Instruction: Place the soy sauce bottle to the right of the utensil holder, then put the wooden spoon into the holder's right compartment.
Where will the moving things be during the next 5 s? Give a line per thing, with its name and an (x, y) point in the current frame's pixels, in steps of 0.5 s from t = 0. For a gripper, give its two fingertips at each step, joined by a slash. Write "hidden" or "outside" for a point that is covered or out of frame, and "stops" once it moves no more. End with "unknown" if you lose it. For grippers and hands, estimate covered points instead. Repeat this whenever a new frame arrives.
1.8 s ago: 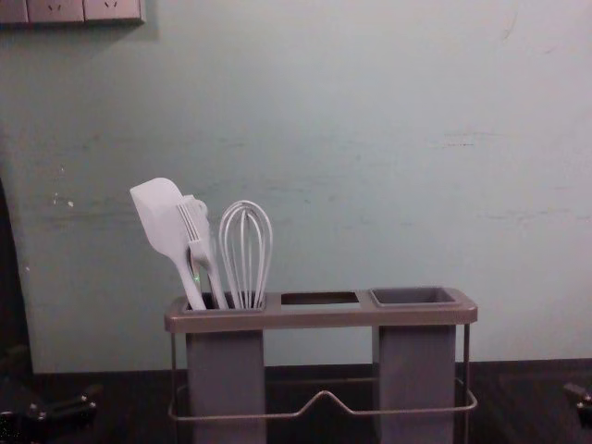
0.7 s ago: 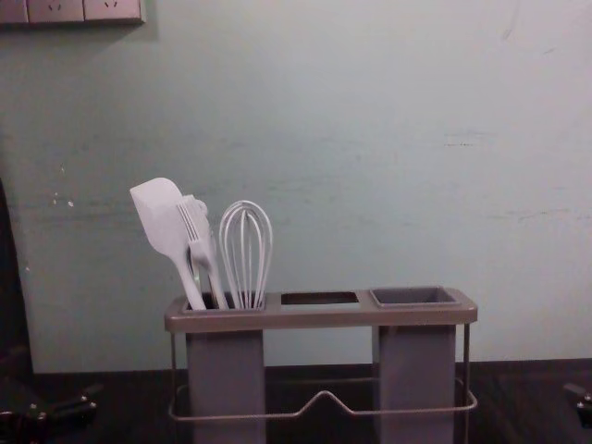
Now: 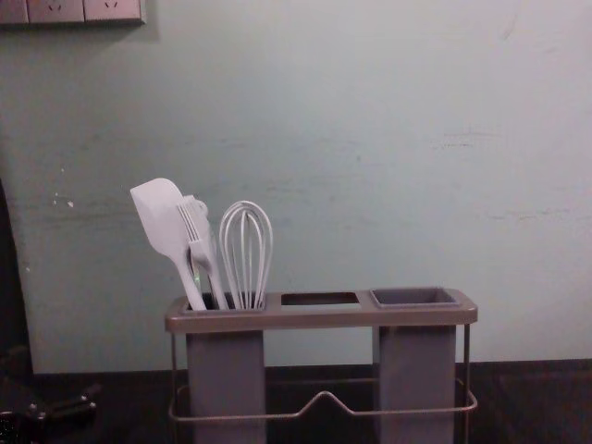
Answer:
soy sauce bottle with red cap: hidden hidden hidden hidden hidden hidden hidden (590, 381) (575, 374) (541, 368) (508, 368)
robot's right gripper: outside outside outside outside (576, 391)/outside (581, 392)/outside outside (590, 307)/outside (559, 286)/(586, 276) (513, 283)/(538, 277) (487, 286)/(512, 282)

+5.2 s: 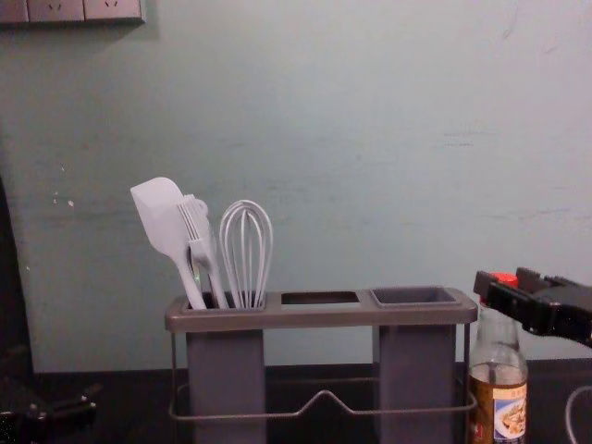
robot's right gripper: (482, 284)/(515, 280) (503, 235)/(567, 227) (483, 270)/(548, 251) (418, 420)/(480, 373) outside outside/(454, 442) outside outside outside outside outside

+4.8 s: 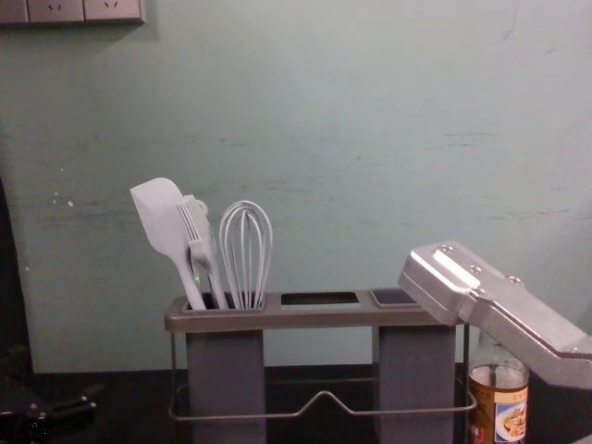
wooden spoon: hidden hidden hidden (472, 442) (503, 385) (516, 350) (516, 354) (496, 302) (462, 215) (429, 145) (402, 149)
robot's right gripper: outside outside outside outside/(450, 428) (403, 318)/(477, 271) (429, 257)/(512, 212) (428, 255)/(511, 210) (430, 227)/(512, 186) (407, 96)/(483, 70) (376, 54)/(446, 30) (347, 70)/(413, 46)

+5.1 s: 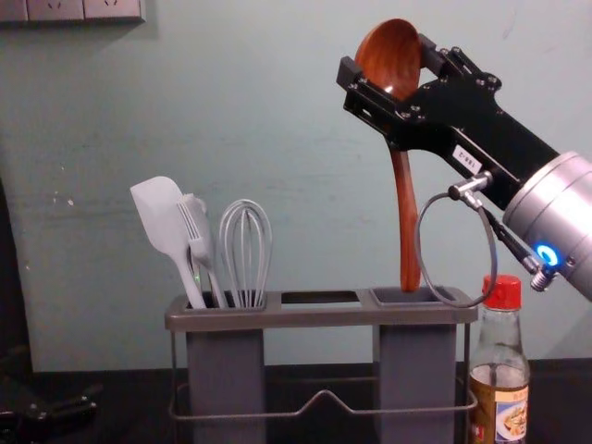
wooden spoon: (397, 150) (397, 149) (398, 149) (398, 149) (398, 149) (397, 154) (396, 161) (389, 189) (394, 228) (396, 272) (397, 299)
robot's right gripper: (345, 71)/(410, 47) (345, 70)/(411, 46) (346, 69)/(411, 46) (346, 69)/(411, 46) (346, 69)/(411, 46) (346, 69)/(411, 46) (346, 79)/(410, 56) (339, 110)/(400, 86) (343, 150)/(404, 127) (344, 194)/(404, 169) (339, 202)/(407, 173)

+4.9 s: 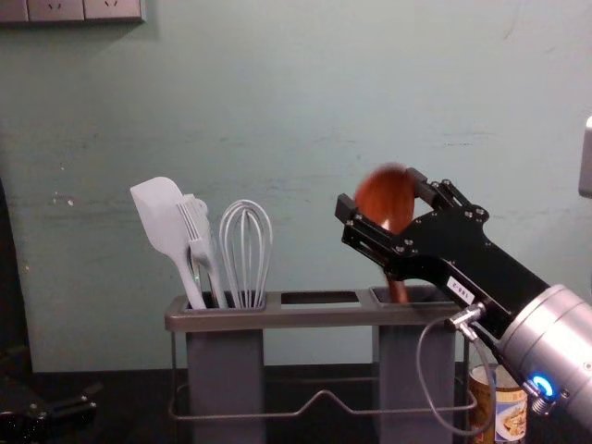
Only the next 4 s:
wooden spoon: (397, 291) (400, 331) stops
robot's right gripper: (342, 205)/(405, 178) (347, 152)/(421, 123) (424, 106)/(504, 76) (540, 121)/outside (559, 252)/outside (565, 344)/outside (564, 364)/outside stops

